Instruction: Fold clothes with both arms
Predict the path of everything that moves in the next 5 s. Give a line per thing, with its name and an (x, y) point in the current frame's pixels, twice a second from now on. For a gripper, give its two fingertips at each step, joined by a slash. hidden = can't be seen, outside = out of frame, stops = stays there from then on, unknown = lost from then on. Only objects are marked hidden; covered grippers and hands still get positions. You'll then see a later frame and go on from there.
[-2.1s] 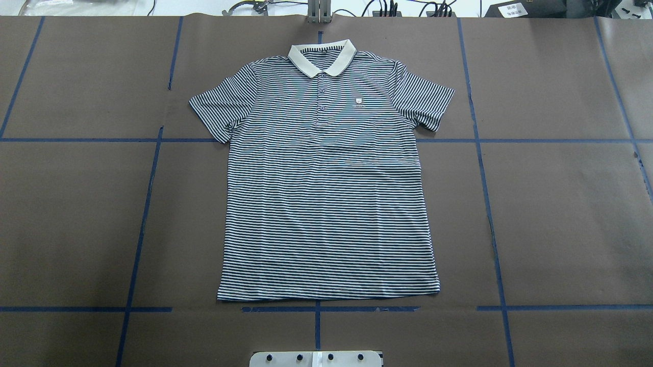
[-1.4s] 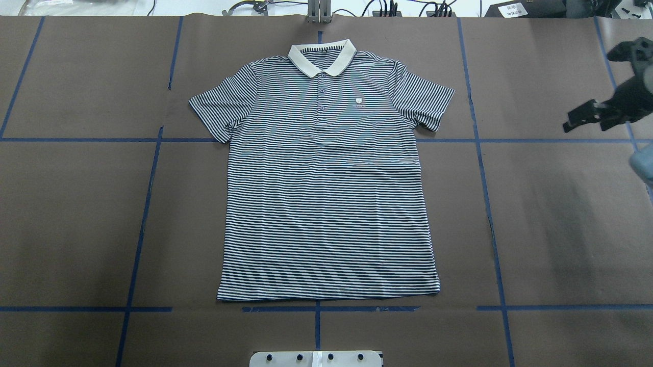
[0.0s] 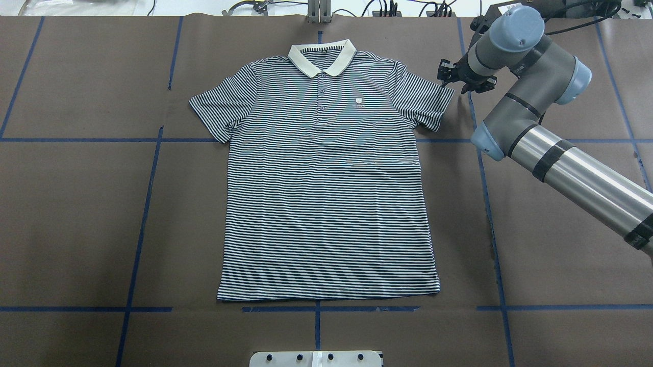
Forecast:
robot's left gripper: outside outside outside outside outside outside outside outside outside outside (109, 92)/(141, 91)
robot's right gripper: (443, 85)/(461, 91) (442, 89)/(456, 94) (439, 89)/(439, 89) (393, 104)/(393, 104) (356, 108)/(356, 108) (368, 94)/(368, 94) (376, 80)/(376, 80) (363, 70)/(373, 75) (347, 55)/(362, 64) (368, 50)/(401, 71) (434, 80)/(468, 100)

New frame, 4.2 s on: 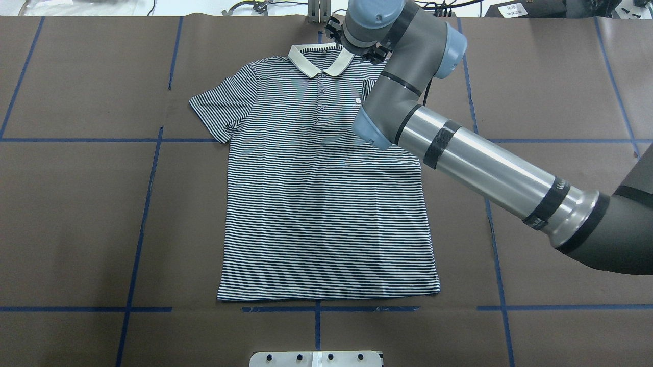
robot's left gripper: outside (14, 101)/(49, 101) (133, 89)/(162, 88) (183, 95)/(204, 93) (189, 98)/(206, 98) (188, 100)/(205, 100) (189, 102)/(203, 101) (197, 100)/(199, 100) (218, 90)/(219, 90) (267, 104)/(267, 104) (271, 101)/(271, 101)
robot's right gripper: (342, 46)/(363, 58) (393, 61)/(426, 82) (444, 86)/(478, 106) (454, 93)/(489, 113) (455, 94)/(489, 113) (454, 93)/(488, 112) stops

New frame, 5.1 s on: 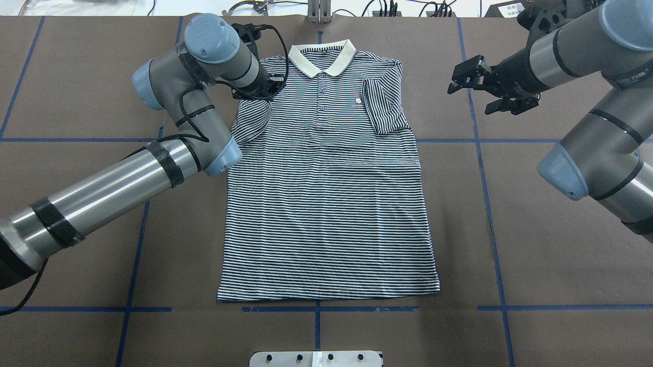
robot's left gripper: (269, 98)/(270, 98) (266, 87)/(266, 87) (265, 84)/(266, 83) (257, 78)/(274, 73) (242, 101)/(260, 96) (236, 107)/(254, 102) (235, 108)/(255, 103) (235, 108)/(255, 103) (236, 109)/(256, 103) (236, 147)/(256, 138) (222, 244)/(245, 235)
robot's right gripper: (450, 91)/(484, 109) (450, 91)/(484, 109) (448, 91)/(483, 110) (426, 109)/(460, 130) (395, 198)/(428, 220) (401, 260)/(432, 281) (415, 267)/(444, 289) (421, 271)/(441, 286) (429, 277)/(430, 278) stops

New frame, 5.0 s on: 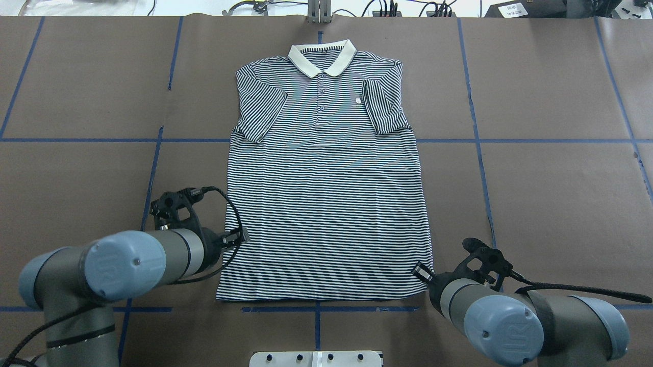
striped polo shirt: (325, 175) (325, 175) (325, 175) (325, 175) (325, 177) (324, 180) (324, 205) (323, 174) (321, 153) (320, 143) (320, 141)
robot's left gripper: (222, 242)/(245, 234) (215, 276)/(238, 267) (215, 286)/(239, 278) (215, 293)/(237, 286) (216, 295)/(232, 289) (225, 302)/(225, 302) (212, 324)/(213, 323) (225, 226)/(225, 226) (222, 141)/(222, 141) (221, 113)/(222, 113) (222, 107)/(222, 107)
robot's right gripper: (427, 278)/(428, 278) (429, 278)/(430, 279) (429, 279)/(430, 279) (429, 279)/(430, 279) (429, 279)/(430, 279) (429, 283)/(430, 284) (438, 299)/(439, 300) (423, 224)/(424, 225) (402, 134)/(403, 134) (403, 94)/(404, 94) (396, 87)/(397, 87)

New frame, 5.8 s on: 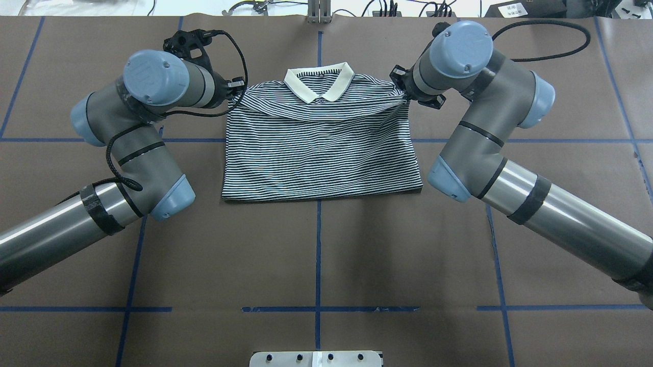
robot's left gripper: (231, 95)/(231, 95) (229, 95)/(229, 95) (227, 96)/(227, 96) (227, 96)/(228, 96) (231, 92)/(232, 92) (229, 88)/(229, 88) (224, 88)/(225, 88) (223, 90)/(223, 90) (223, 91)/(225, 90) (216, 88)/(228, 86) (218, 80)/(231, 78)
robot's right gripper: (406, 96)/(407, 97) (411, 97)/(411, 97) (404, 90)/(405, 91) (405, 90)/(406, 91) (404, 90)/(405, 90) (410, 90)/(411, 91) (415, 83)/(416, 83) (410, 83)/(411, 84) (408, 86)/(411, 88) (403, 81)/(415, 88) (406, 109)/(420, 119)

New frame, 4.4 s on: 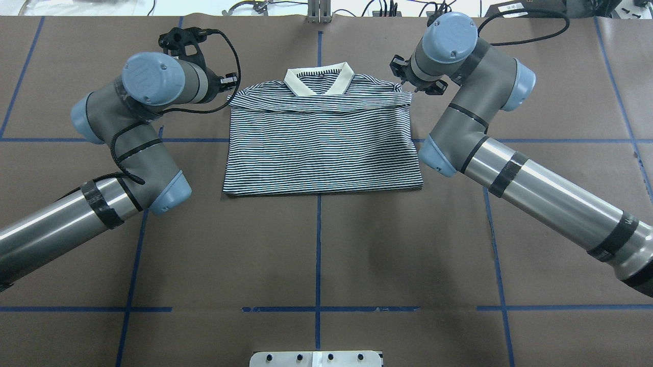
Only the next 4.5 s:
striped polo shirt: (322, 135) (322, 135) (322, 135) (322, 135) (322, 135) (324, 140) (356, 196) (372, 227) (374, 234) (375, 241)
robot's left gripper: (217, 89)/(229, 87) (219, 80)/(231, 77) (217, 81)/(229, 78) (218, 81)/(231, 78) (219, 80)/(231, 77) (219, 80)/(231, 77) (222, 78)/(234, 75) (229, 110)/(242, 105) (229, 188)/(246, 181) (244, 223)/(262, 217)
robot's right gripper: (404, 82)/(415, 88) (403, 100)/(418, 110) (416, 156)/(433, 168) (412, 171)/(430, 182) (411, 177)/(425, 186) (418, 190)/(419, 190) (440, 284)/(441, 284) (437, 341)/(445, 345) (440, 245)/(473, 271) (451, 212)/(483, 240)

